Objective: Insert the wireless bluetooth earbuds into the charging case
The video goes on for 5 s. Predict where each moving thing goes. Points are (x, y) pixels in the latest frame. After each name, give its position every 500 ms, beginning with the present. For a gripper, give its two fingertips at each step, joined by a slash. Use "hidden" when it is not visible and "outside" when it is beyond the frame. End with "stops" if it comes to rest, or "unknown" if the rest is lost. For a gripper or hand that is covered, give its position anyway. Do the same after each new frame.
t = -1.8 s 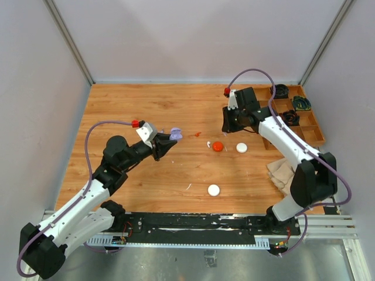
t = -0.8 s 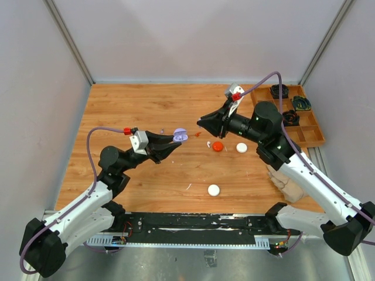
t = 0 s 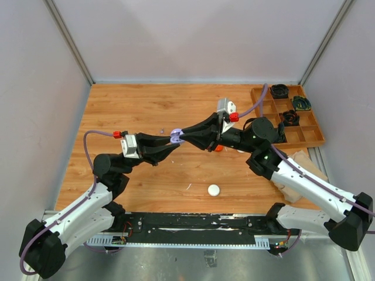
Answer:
purple charging case: (177, 136) (176, 138) (176, 138) (178, 138) (179, 139) (180, 139) (180, 140) (182, 144) stops
purple earbud: (181, 134) (178, 138) (177, 138) (180, 140) (182, 141) (182, 141) (182, 142) (183, 146) stops
robot's left gripper: (177, 138)/(179, 143) (177, 139)/(179, 144) (177, 139)/(178, 144) (177, 139)/(178, 145) (179, 140)/(180, 145) (179, 140)/(181, 146) (180, 143)/(181, 148) (181, 146)/(182, 151) stops
robot's right gripper: (180, 135)/(181, 131) (177, 137)/(178, 133) (176, 138)/(177, 134) (177, 147)/(179, 134) (184, 143)/(188, 133) (182, 145)/(184, 139) (180, 146)/(181, 140) (178, 153)/(179, 143) (180, 153)/(181, 141) (189, 154)/(192, 142) (186, 152)/(188, 142)

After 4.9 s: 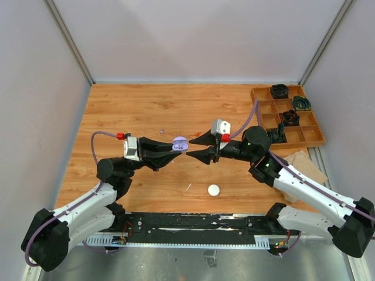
robot's right gripper: (186, 152)/(188, 142) (183, 153)/(184, 145) (182, 153)/(182, 146) (181, 154)/(181, 147) (181, 152)/(181, 147) (182, 152)/(182, 148) (184, 151)/(184, 146) (184, 151)/(184, 146) (183, 150)/(182, 143) stops

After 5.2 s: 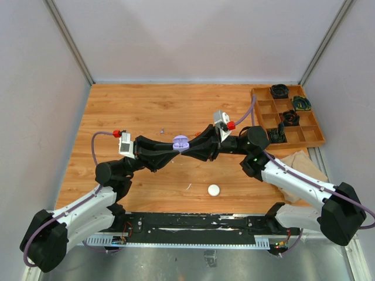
purple charging case: (181, 143) (193, 139) (201, 141) (205, 141) stops
purple earbud: (184, 145) (195, 141) (204, 143) (207, 143) stops
robot's left gripper: (177, 145)/(178, 150) (168, 134)/(177, 140) (160, 130)/(174, 128) (157, 125)/(170, 122) (161, 128)/(173, 127) (165, 130)/(176, 130) (165, 135)/(175, 135) (157, 128)/(169, 128) (158, 131)/(167, 131) stops
robot's right gripper: (182, 150)/(182, 146) (192, 145)/(194, 141) (201, 148)/(203, 144) (205, 148)/(207, 144) stops

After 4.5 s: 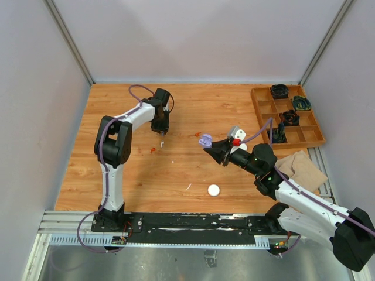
purple charging case: (205, 140) (205, 140) (204, 140) (204, 139) (202, 137) (201, 137) (201, 137) (202, 136) (202, 136) (200, 138) (197, 142)
purple earbud: (207, 143) (207, 142) (206, 142) (206, 141) (204, 140) (203, 140) (203, 140) (204, 139) (204, 139) (202, 141) (199, 145)
purple earbud: (162, 133) hidden hidden hidden hidden hidden hidden hidden (199, 138) (198, 140) (194, 144)
robot's left gripper: (160, 132)/(165, 132) (161, 132)/(164, 132) (162, 130)/(166, 130) (170, 125)/(174, 126) (185, 124)/(188, 125) (197, 130)/(200, 132) (201, 131)/(204, 134) (203, 132)/(206, 135) (199, 131)/(210, 142) (183, 125)/(198, 135) (185, 128)/(196, 135)
robot's right gripper: (205, 147)/(207, 143) (205, 147)/(207, 144) (204, 148)/(207, 144) (203, 145)/(206, 142) (201, 143)/(204, 140) (199, 143)/(202, 140) (199, 143)/(201, 139) (200, 143)/(202, 139) (200, 143)/(203, 139) (200, 145)/(202, 141) (196, 148)/(198, 144)

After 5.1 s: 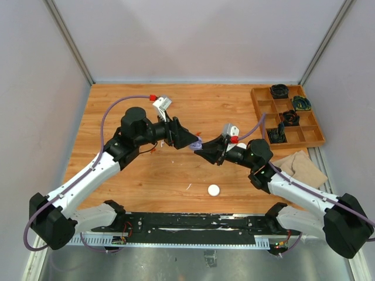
purple charging case: (196, 143) (195, 146) (195, 151) (196, 164) (198, 176) (199, 181) stops
robot's left gripper: (188, 131)/(198, 137) (196, 138)/(201, 144) (196, 138)/(198, 144) (158, 120)/(174, 123) (143, 131)/(163, 130) (146, 145)/(165, 144) (147, 150)/(166, 149) (151, 149)/(170, 148) (156, 151)/(174, 150) (158, 151)/(175, 151) (160, 151)/(177, 150)
robot's right gripper: (195, 150)/(196, 145) (195, 150)/(196, 146) (194, 153)/(195, 150) (197, 161)/(199, 158) (200, 184)/(202, 183) (201, 185)/(209, 180) (211, 160)/(223, 153) (214, 149)/(226, 144) (211, 144)/(222, 139) (214, 147)/(222, 143) (213, 155)/(223, 151)

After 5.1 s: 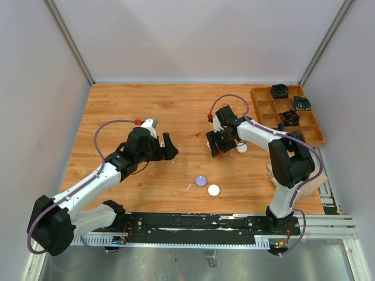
orange charging case: (219, 152) (217, 151) (217, 153) (219, 154) hidden hidden (188, 148) (186, 149) (186, 149) (186, 149) (188, 155)
robot's left gripper: (160, 151)/(177, 150) (159, 149)/(176, 148) (158, 149)/(175, 148) (160, 151)/(177, 149) (166, 152)/(180, 150) (175, 149)/(185, 149) (178, 150)/(186, 149) (184, 151)/(188, 151) (183, 149)/(186, 150) (184, 148)/(186, 151) (187, 154)/(188, 158)
robot's right gripper: (213, 156)/(223, 152) (214, 151)/(223, 142) (213, 158)/(219, 148) (215, 159)/(220, 151) (203, 155)/(209, 147) (191, 155)/(195, 145) (184, 156)/(188, 145) (183, 158)/(186, 147) (185, 158)/(189, 144) (193, 159)/(195, 146) (189, 160)/(190, 151)

